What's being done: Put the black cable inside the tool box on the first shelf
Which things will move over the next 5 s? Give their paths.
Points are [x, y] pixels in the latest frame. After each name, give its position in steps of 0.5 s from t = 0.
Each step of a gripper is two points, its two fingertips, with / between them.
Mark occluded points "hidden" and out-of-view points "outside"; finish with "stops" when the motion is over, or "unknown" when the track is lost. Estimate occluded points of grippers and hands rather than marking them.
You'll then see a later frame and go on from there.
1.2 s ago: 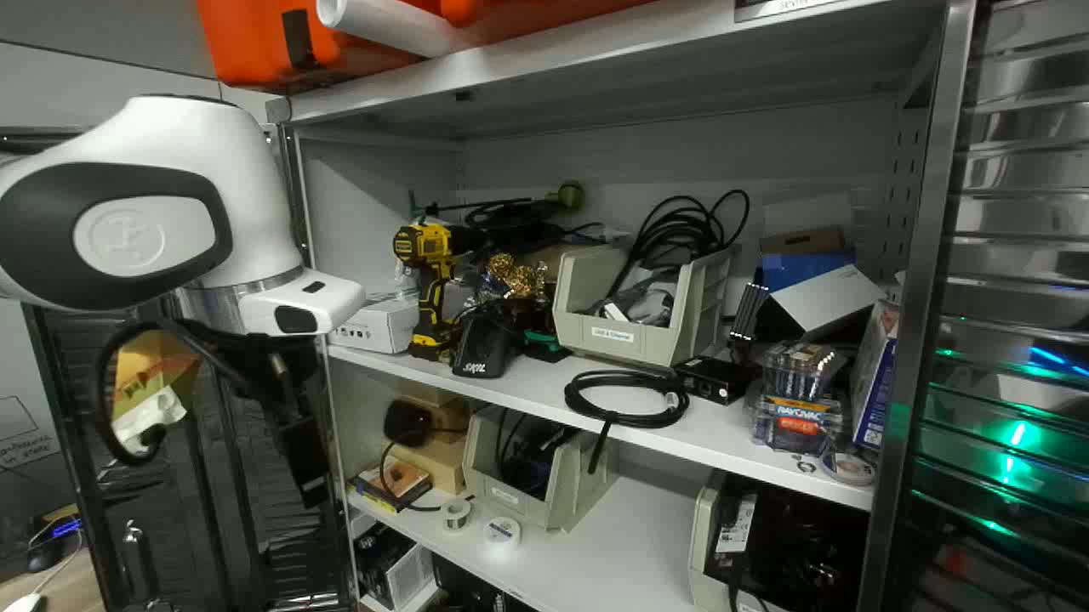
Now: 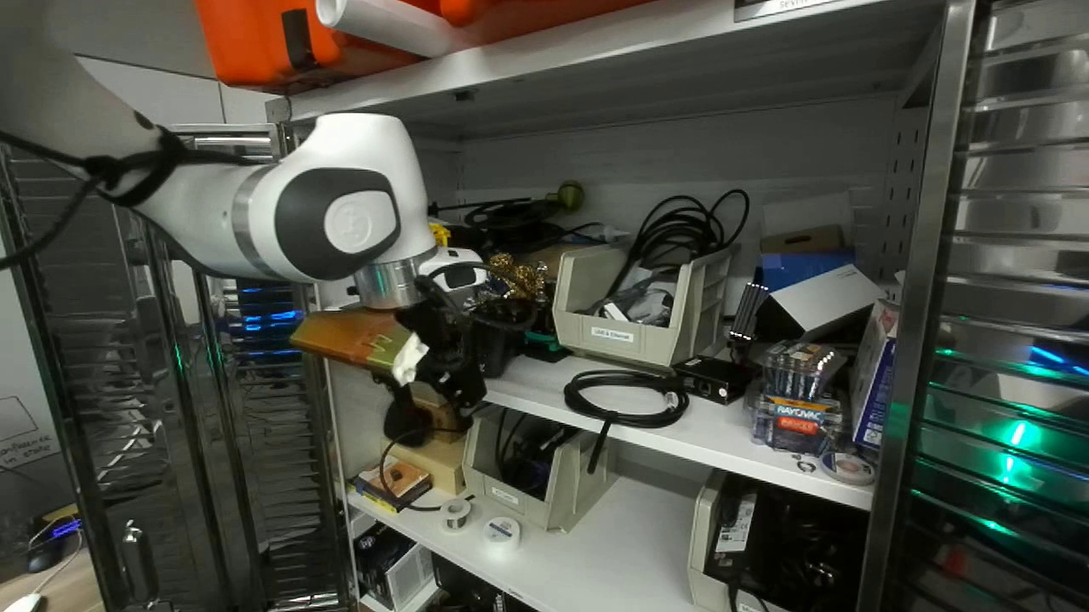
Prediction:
coiled black cable: [624, 401] [624, 401] [624, 401] [624, 401] [627, 406] [628, 413] [581, 404] [542, 372] [568, 331] [602, 300] [617, 282]
gripper: [462, 427]/[408, 411] [537, 381]/[473, 386] [580, 387]/[515, 398] [607, 391]/[543, 405] [596, 402]/[560, 410] [579, 408]/[570, 410] [536, 400]/[528, 402] [492, 353]/[484, 353] [541, 305]/[535, 304] [587, 273]/[582, 270] [609, 254]/[605, 250]

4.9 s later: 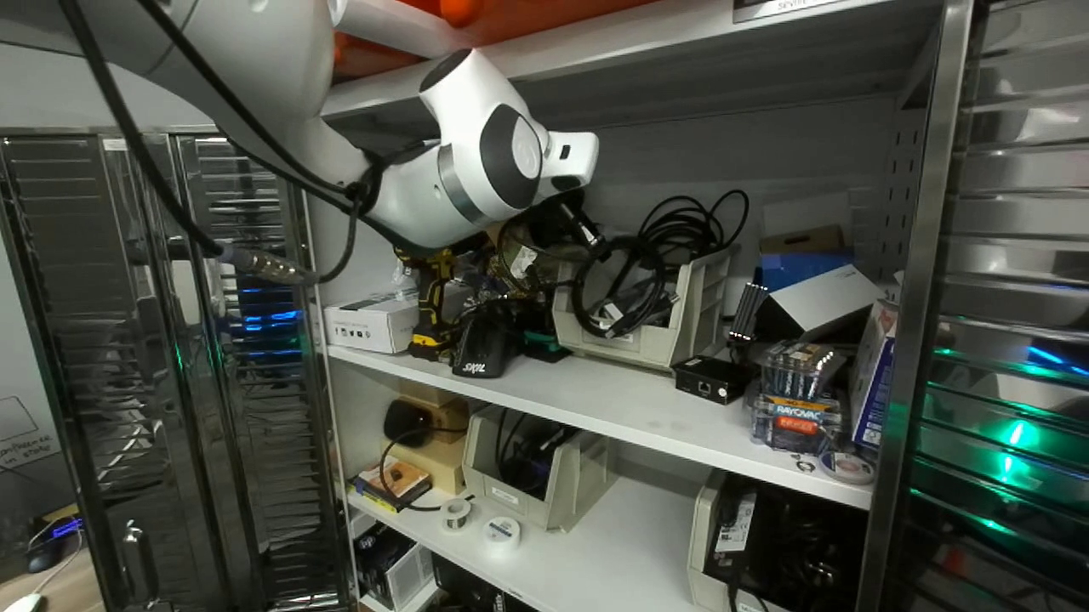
coiled black cable: [616, 287] [627, 247] [636, 231] [638, 236] [640, 241] [641, 259] [640, 271] [640, 272] [631, 268] [623, 273] [617, 279]
gripper: [606, 257]/[602, 253] [613, 215]/[609, 211] [618, 202]/[613, 199] [629, 228]/[615, 219] [635, 200]/[601, 181] [650, 231]/[618, 216] [648, 270]/[621, 258] [647, 262]/[619, 251] [607, 221]/[571, 207] [566, 256]/[527, 241] [571, 287]/[529, 271]

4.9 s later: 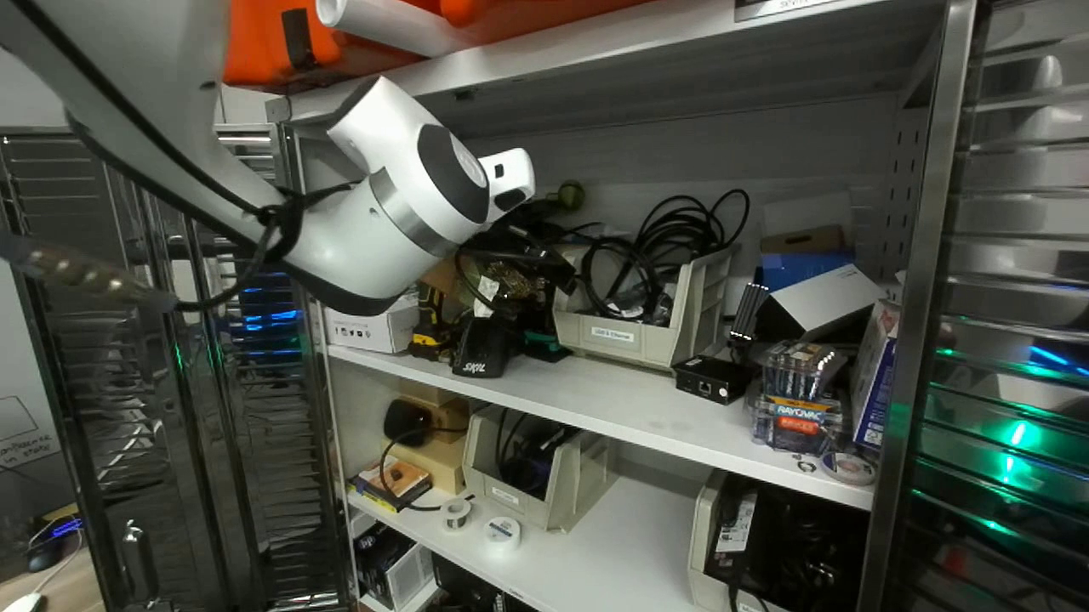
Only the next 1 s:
gripper: [570, 288]/[529, 272] [539, 310]/[493, 292] [478, 292]/[424, 271]

